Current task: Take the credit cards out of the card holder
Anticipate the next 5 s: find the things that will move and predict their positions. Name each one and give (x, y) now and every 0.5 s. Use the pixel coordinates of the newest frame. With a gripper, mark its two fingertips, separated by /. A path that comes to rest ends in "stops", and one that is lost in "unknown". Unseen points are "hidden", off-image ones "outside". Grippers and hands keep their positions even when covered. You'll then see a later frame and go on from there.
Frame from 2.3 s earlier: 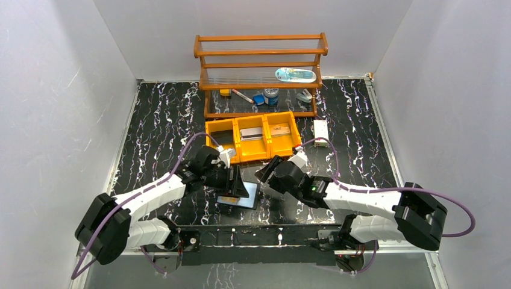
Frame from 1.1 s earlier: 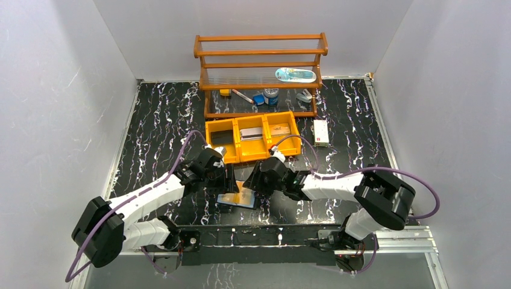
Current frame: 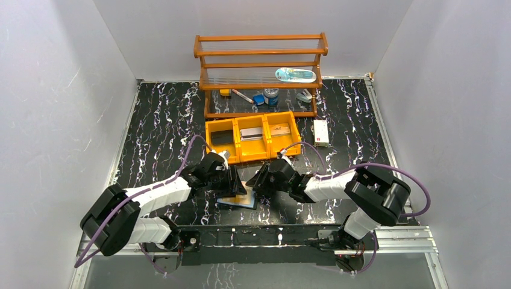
first orange credit card: (242, 192) (241, 192) (241, 192) (240, 192) (240, 192) (239, 192) (240, 191) (240, 191) (237, 190) (232, 187) (227, 178)
robot's left gripper: (236, 194)/(245, 192) (237, 196)/(241, 195) (237, 195)/(238, 195) (234, 195)/(235, 195) (234, 195)/(235, 195) (235, 196)/(238, 195) (239, 195)/(241, 194) (240, 195)/(241, 194) (235, 194)/(236, 193) (229, 187)/(230, 187) (224, 177)/(225, 177)
robot's right gripper: (247, 183)/(254, 188) (247, 183)/(253, 188) (247, 183)/(253, 188) (247, 183)/(254, 187) (239, 179)/(246, 181) (243, 185)/(249, 188) (243, 185)/(249, 188) (243, 185)/(249, 188) (243, 185)/(249, 188) (240, 180)/(251, 185) (252, 171)/(268, 173)

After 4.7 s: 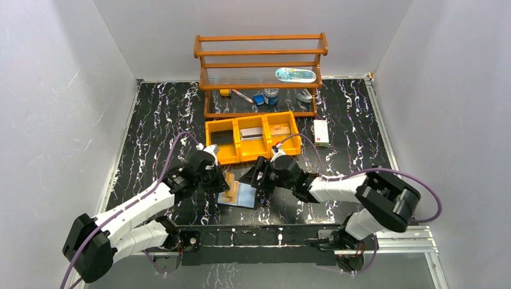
first orange credit card: (230, 185) (225, 174) (232, 165) (243, 160) (248, 162) (248, 162) (249, 161) (249, 161) (262, 153) (275, 145) (288, 137)
robot's left gripper: (228, 187)/(229, 187) (223, 176)/(224, 176) (230, 167)/(230, 166) (242, 163)/(242, 163) (245, 166)/(246, 166) (246, 165)/(246, 165) (246, 164)/(246, 164) (243, 164)/(248, 162) (212, 156)/(232, 154) (189, 158)/(212, 157) (187, 162)/(211, 162)
robot's right gripper: (240, 179)/(251, 184) (254, 170)/(271, 172) (266, 161)/(277, 165) (256, 159)/(262, 162) (252, 159)/(253, 160) (251, 159)/(252, 160) (252, 159)/(252, 159) (252, 158)/(252, 158) (263, 154)/(263, 154) (284, 141)/(284, 141) (291, 135)/(291, 135)

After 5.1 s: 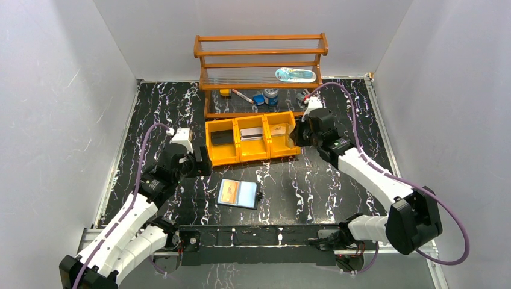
first orange credit card: (290, 136) hidden hidden hidden hidden hidden hidden hidden hidden (279, 132) hidden
robot's right gripper: (291, 135)/(291, 135) (288, 129)/(288, 129) (284, 124)/(284, 124) (281, 123)/(281, 123) (280, 123)/(280, 123) (279, 125)/(279, 125) (278, 128)/(279, 124) (276, 130)/(278, 124) (274, 127)/(277, 119) (275, 121)/(282, 116) (276, 140)/(283, 139)

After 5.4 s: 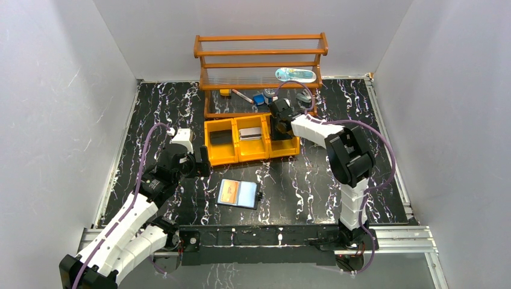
robot's left gripper: (184, 162)/(209, 162) (184, 162)/(209, 162) (184, 162)/(209, 163) (174, 162)/(200, 159) (175, 163)/(200, 160) (192, 175)/(213, 171) (203, 186)/(219, 179) (215, 187)/(223, 184) (222, 191)/(226, 190) stops
robot's right gripper: (275, 139)/(282, 138) (276, 136)/(283, 136) (275, 133)/(283, 133) (265, 145)/(275, 145) (249, 167)/(261, 168) (232, 175)/(244, 178) (228, 185)/(238, 188) (234, 189)/(239, 191) (235, 189)/(239, 191) (238, 191)/(239, 191) (241, 190)/(241, 190)

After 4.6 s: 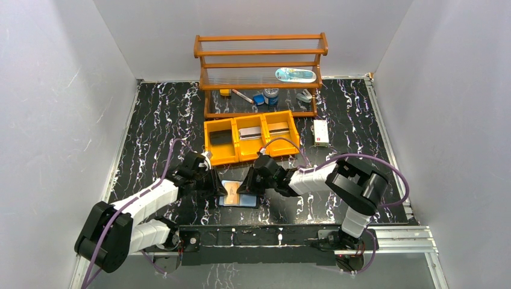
robot's left gripper: (223, 194)/(227, 193) (224, 195)/(227, 194) (223, 194)/(226, 193) (224, 190)/(229, 189) (227, 195)/(231, 194) (227, 195)/(230, 194) (226, 196)/(229, 194) (225, 194)/(230, 193) (229, 186)/(234, 185) (229, 192)/(234, 191) (230, 192)/(234, 191)
robot's right gripper: (238, 191)/(239, 191) (241, 191)/(241, 191) (241, 191)/(243, 192) (240, 191)/(244, 192) (239, 193)/(241, 194) (241, 193)/(241, 193) (243, 193)/(243, 193) (244, 192)/(245, 192) (245, 184)/(258, 189) (248, 182)/(255, 185) (240, 188)/(244, 191)

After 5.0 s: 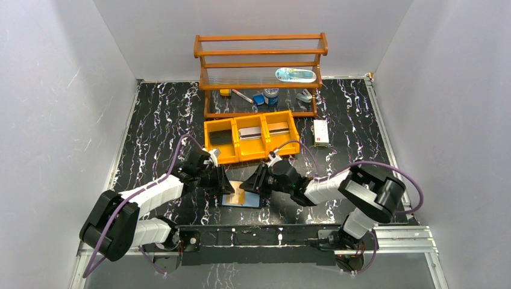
second orange credit card: (237, 193) (238, 193) (238, 193) (240, 193) (241, 192) (243, 192) (244, 192) (246, 190) (252, 185) (264, 163) (275, 142)
robot's left gripper: (230, 192)/(234, 191) (230, 192)/(234, 191) (230, 192)/(234, 191) (230, 193)/(235, 192) (233, 193)/(238, 192) (235, 194)/(239, 194) (236, 195)/(240, 194) (235, 194)/(240, 194) (225, 186)/(237, 185) (195, 167)/(219, 166) (174, 166)/(197, 158)
robot's right gripper: (240, 185)/(244, 188) (241, 190)/(246, 193) (244, 192)/(244, 192) (248, 191)/(248, 191) (249, 191)/(249, 191) (247, 191)/(248, 191) (245, 191)/(246, 191) (249, 189)/(249, 189) (257, 182)/(257, 182) (277, 169)/(277, 169) (300, 142)/(300, 142)

